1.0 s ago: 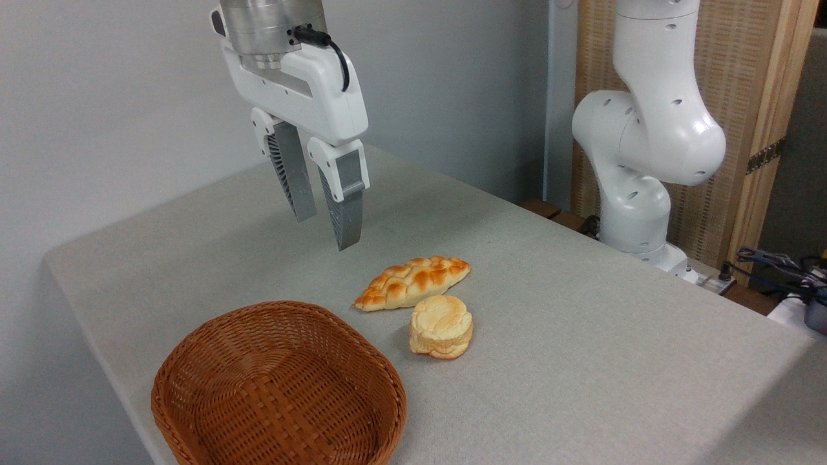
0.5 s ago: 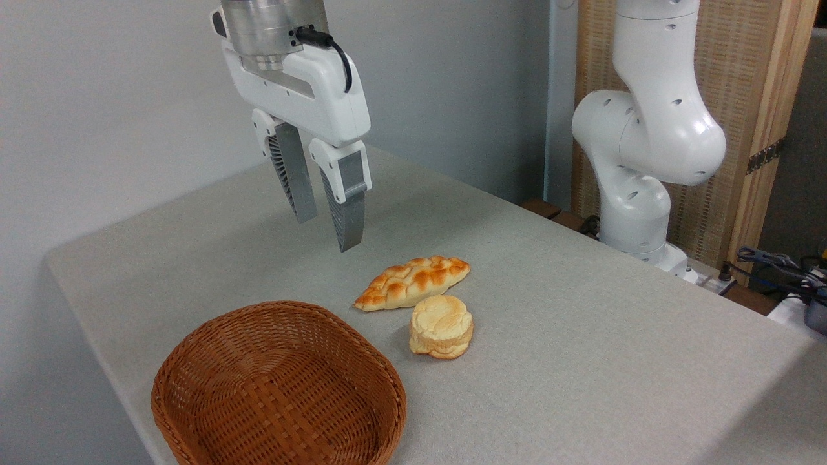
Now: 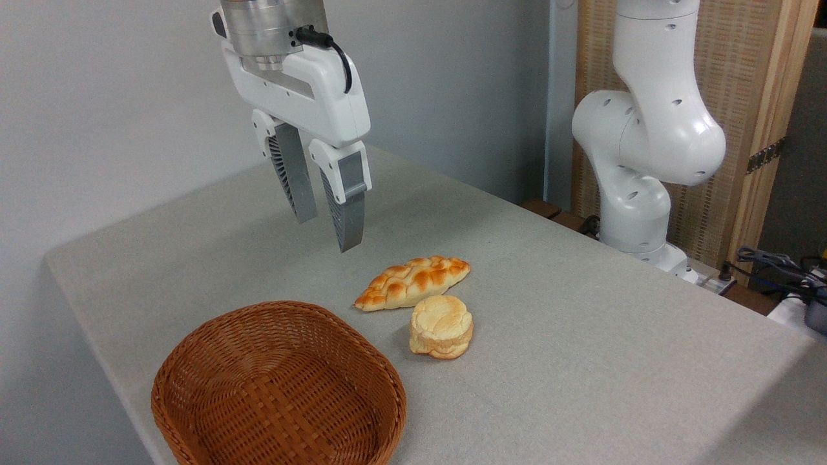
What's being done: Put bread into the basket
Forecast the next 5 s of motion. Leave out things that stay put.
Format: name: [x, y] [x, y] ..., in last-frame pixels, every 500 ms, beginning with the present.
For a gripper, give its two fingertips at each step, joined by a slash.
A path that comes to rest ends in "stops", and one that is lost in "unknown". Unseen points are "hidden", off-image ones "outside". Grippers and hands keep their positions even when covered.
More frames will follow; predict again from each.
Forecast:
long braided bread: [412, 283] [412, 283] [412, 283] [412, 283] [411, 282] [411, 282] [412, 283] [374, 277] [337, 271] [295, 306] [304, 368]
robot gripper: [306, 220]/[348, 248] [314, 223]/[356, 253] [338, 222]/[373, 252] [373, 252]/[401, 280] [397, 278]/[419, 300] [399, 280]/[420, 300] [402, 283]/[415, 296] [361, 272]/[376, 286] [320, 261]/[337, 276] [273, 271]/[288, 283] [238, 293]/[254, 304]

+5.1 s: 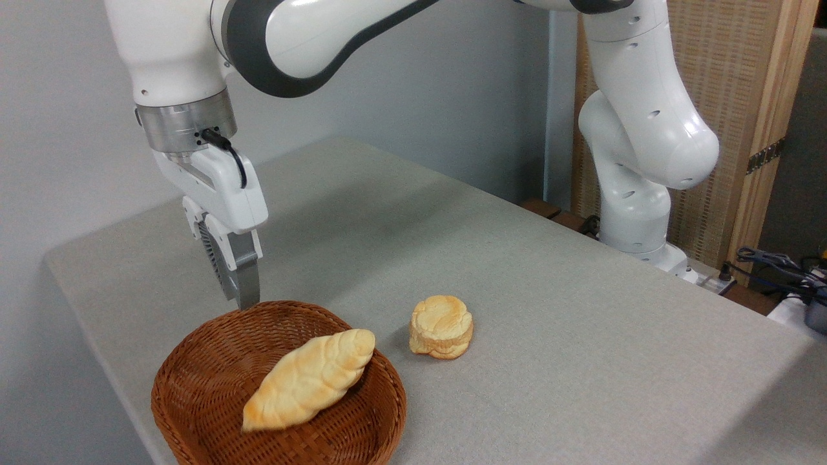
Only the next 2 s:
robot gripper: [233, 297]/[248, 307] [246, 265]/[264, 276] [263, 247]/[288, 266] [281, 229]/[313, 255] [298, 212]/[337, 244]

